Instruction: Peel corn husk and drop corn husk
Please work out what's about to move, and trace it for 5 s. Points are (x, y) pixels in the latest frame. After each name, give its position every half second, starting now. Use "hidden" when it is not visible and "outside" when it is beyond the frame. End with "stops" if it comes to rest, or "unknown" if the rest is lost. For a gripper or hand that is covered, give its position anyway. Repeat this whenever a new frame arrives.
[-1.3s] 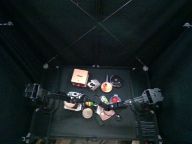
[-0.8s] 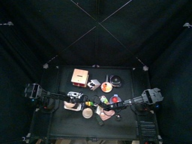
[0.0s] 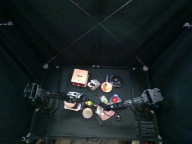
yellow toy corn cob: (89, 103) (89, 103) (90, 103) (90, 103) (90, 103) (89, 103) (87, 103) (85, 102) (83, 102) stops
green corn husk: (91, 103) (92, 103) (92, 103) (93, 103) (94, 102) (94, 102) (97, 102) (95, 99) (92, 98) (91, 97) (90, 97)
robot's left gripper: (89, 104) (90, 104) (89, 104) (89, 103) (89, 104) (89, 103) (87, 103) (84, 102) (82, 102) stops
robot's right gripper: (93, 105) (94, 104) (94, 104) (95, 104) (96, 105) (96, 105) (98, 104) (98, 100) (91, 98) stops

